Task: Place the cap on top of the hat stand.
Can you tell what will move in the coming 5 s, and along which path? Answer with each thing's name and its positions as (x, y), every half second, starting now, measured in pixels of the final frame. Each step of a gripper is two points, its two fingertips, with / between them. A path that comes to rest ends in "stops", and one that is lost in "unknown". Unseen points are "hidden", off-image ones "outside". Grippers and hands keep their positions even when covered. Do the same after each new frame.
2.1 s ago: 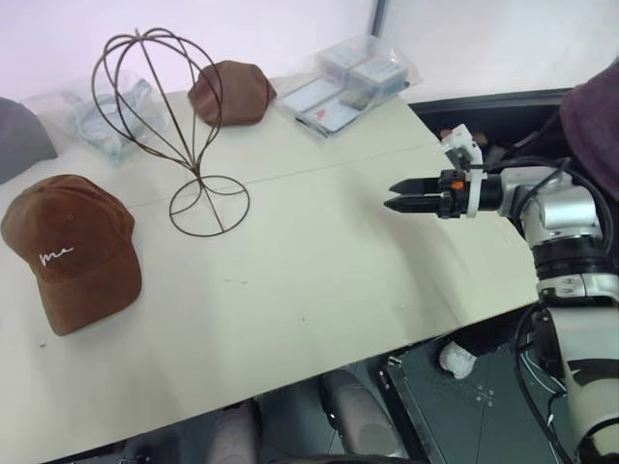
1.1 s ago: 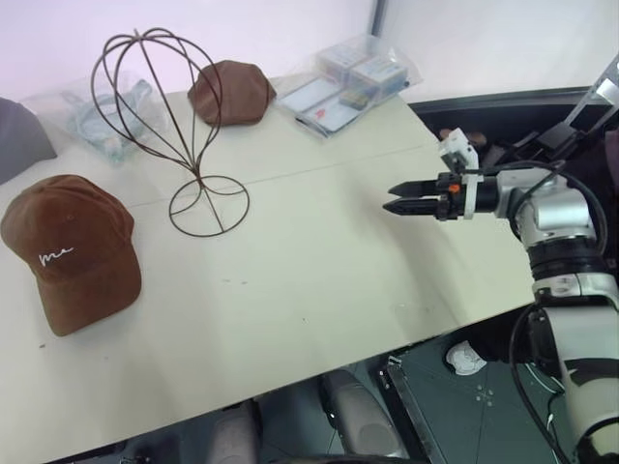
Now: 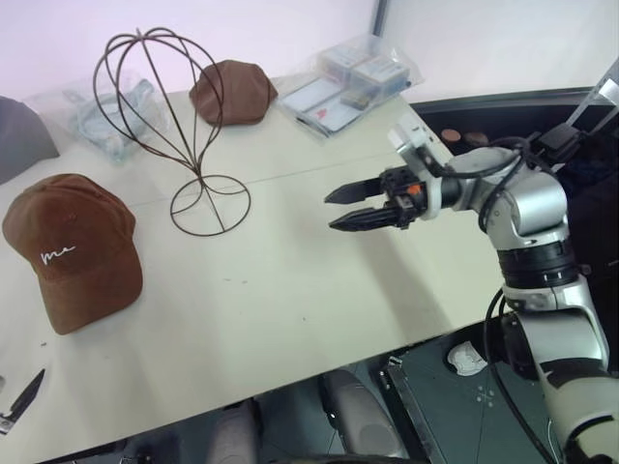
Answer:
brown baseball cap with white lettering: (74, 251) (75, 250) (78, 247) (77, 247) (75, 245) (77, 243) (81, 242) (83, 239) (89, 232) hidden hidden
left gripper: (0, 343)/(45, 368) (25, 305)/(79, 334) (37, 312)/(90, 336) (25, 304)/(78, 325) (8, 294)/(58, 314) (30, 286)/(76, 312) (47, 277)/(86, 309) (53, 284)/(78, 306) (58, 286)/(63, 295) outside outside
right gripper: (324, 200)/(329, 225) (309, 226)/(316, 252) (309, 236)/(318, 264) (308, 235)/(315, 262) (308, 233)/(312, 260) (308, 232)/(312, 258) (308, 230)/(312, 257) (309, 229)/(312, 256) (309, 229)/(312, 256) (321, 202)/(322, 227) (348, 155)/(346, 178)

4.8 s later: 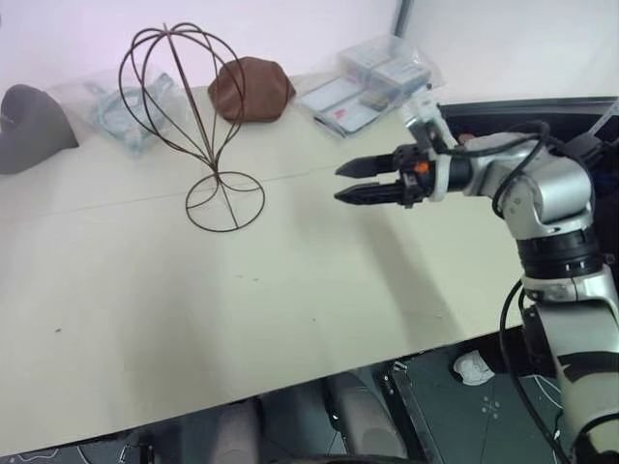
brown baseball cap with white lettering: hidden (111, 0) (130, 0) (175, 38) (177, 54) (178, 67) (182, 85) (183, 97) (184, 108) (187, 113) (189, 112)
left gripper: outside (32, 0)/(42, 0) (65, 6)/(75, 15) (127, 77)/(136, 87) (134, 110)/(142, 119) (142, 127)/(150, 137) (121, 130)/(169, 170) (124, 153)/(175, 192) (131, 179)/(179, 212) (129, 205)/(175, 231) (68, 195)/(102, 217)
right gripper: (335, 172)/(334, 195) (375, 122)/(370, 145) (384, 110)/(378, 132) (381, 111)/(374, 132) (386, 96)/(380, 117) (387, 94)/(381, 114) (386, 95)/(380, 116) (385, 98)/(378, 118) (383, 101)/(377, 121) (383, 105)/(376, 124) (398, 111)/(393, 127)

